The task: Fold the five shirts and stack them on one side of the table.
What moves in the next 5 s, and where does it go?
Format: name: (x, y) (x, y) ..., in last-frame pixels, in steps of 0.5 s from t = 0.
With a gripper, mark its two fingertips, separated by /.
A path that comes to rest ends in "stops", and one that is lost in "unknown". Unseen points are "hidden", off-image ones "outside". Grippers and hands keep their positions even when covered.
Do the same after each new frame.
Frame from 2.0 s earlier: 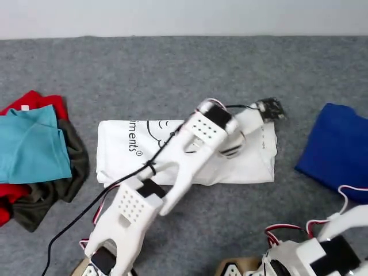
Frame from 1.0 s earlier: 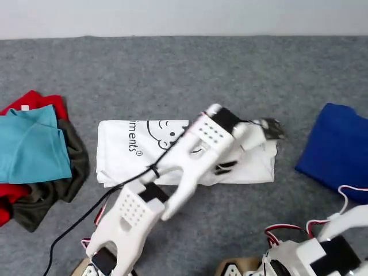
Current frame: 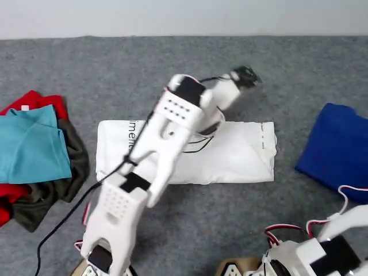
white printed shirt: (186, 152) (186, 152) (186, 152) (186, 152) (187, 152) (198, 151) (215, 152) (224, 153) (225, 155) (225, 156) (225, 159)
left gripper: (194, 138)/(189, 134) (127, 130)/(108, 126) (116, 153)/(94, 148) (117, 159)/(99, 154) (118, 152)/(109, 149) (152, 147)/(147, 144) (205, 152)/(201, 148) (233, 160)/(228, 154) (237, 158)/(229, 150) (206, 159)/(200, 154) (197, 181)/(193, 175)

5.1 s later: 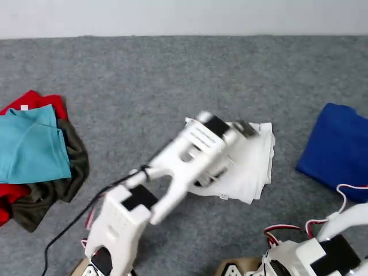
white printed shirt: (225, 159) (225, 159) (225, 159) (225, 159) (225, 159) (225, 159) (225, 159) (225, 156) (227, 149) stops
left gripper: (195, 185)/(191, 179) (129, 135)/(123, 132) (67, 141)/(60, 141) (51, 149)/(45, 150) (55, 154)/(49, 155) stops
right gripper: outside (301, 169)/(307, 170) (259, 144)/(265, 143) (250, 139)/(257, 139) (250, 139)/(258, 138) (254, 140)/(261, 139) (256, 142)/(263, 141) (258, 139)/(265, 138) (262, 128)/(269, 126) (256, 142)/(264, 140) (257, 158)/(265, 155)

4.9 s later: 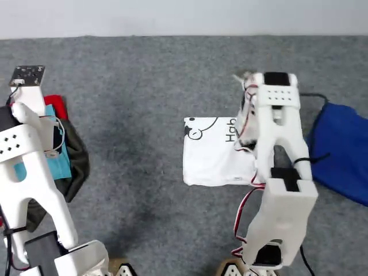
white printed shirt: (227, 151) (228, 151) (229, 151) (233, 152) (232, 152) (231, 153) (232, 148) (239, 129) stops
left gripper: (55, 154)/(49, 155) (55, 154)/(49, 155) (55, 154)/(49, 155) (55, 154)/(49, 155) (55, 154)/(49, 155) (56, 156)/(50, 157) (58, 163)/(52, 164) (55, 163)/(49, 163) (55, 163)/(49, 164) (55, 163)/(49, 164) (59, 168)/(53, 168)
right gripper: (252, 154)/(260, 151) (269, 169)/(276, 165) (254, 167)/(265, 161) (266, 177)/(277, 169) (254, 160)/(265, 155) (248, 161)/(258, 155) (254, 157)/(263, 151) (271, 135)/(278, 129) (267, 124)/(275, 119) (243, 126)/(257, 124) (232, 135)/(248, 138)

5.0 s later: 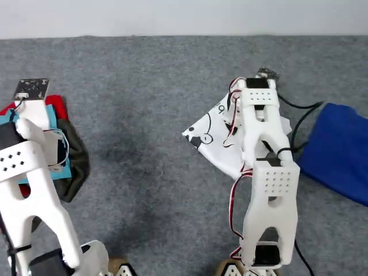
white printed shirt: (237, 130) (242, 126) (243, 128) (253, 131) (296, 115) (331, 121) (337, 131) (343, 141) (341, 141) stops
right gripper: (232, 135)/(248, 138) (242, 130)/(250, 132) (248, 125)/(255, 126) (255, 124)/(262, 125) (299, 110)/(306, 112) (341, 117)/(348, 119) (351, 127)/(357, 130) (360, 137)/(367, 140) (333, 143)/(343, 146) (306, 148)/(320, 151) (334, 140)/(346, 144)

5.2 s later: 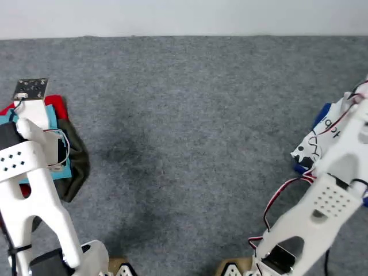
left gripper: (59, 168)/(53, 168) (59, 168)/(53, 168) (59, 168)/(53, 168) (59, 168)/(53, 168) (59, 168)/(53, 168) (58, 167)/(51, 167) (62, 164)/(49, 165) (71, 164)/(49, 164) (67, 164)/(47, 162) (63, 164)/(47, 161) (61, 167)/(50, 165)
right gripper: (346, 137)/(357, 141) (331, 132)/(342, 136) outside outside outside outside outside (295, 181)/(306, 178) stops

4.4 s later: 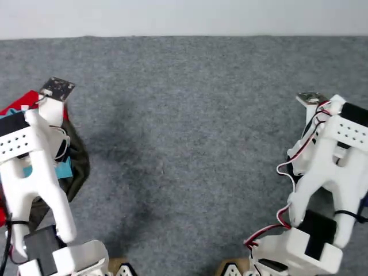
turquoise shirt: (30, 146) (30, 145) (30, 145) (31, 144) (33, 143) (33, 143) (33, 143) (32, 143) (30, 142) (45, 141) (89, 141)
left gripper: (63, 163)/(46, 160) (61, 167)/(50, 164) (59, 170)/(53, 168) (96, 160)/(91, 157) (133, 149)/(128, 146) (99, 163)/(76, 156) (81, 177)/(58, 171) (70, 180)/(56, 176) (56, 172)/(50, 169) (65, 156)/(59, 154) (101, 143)/(95, 139)

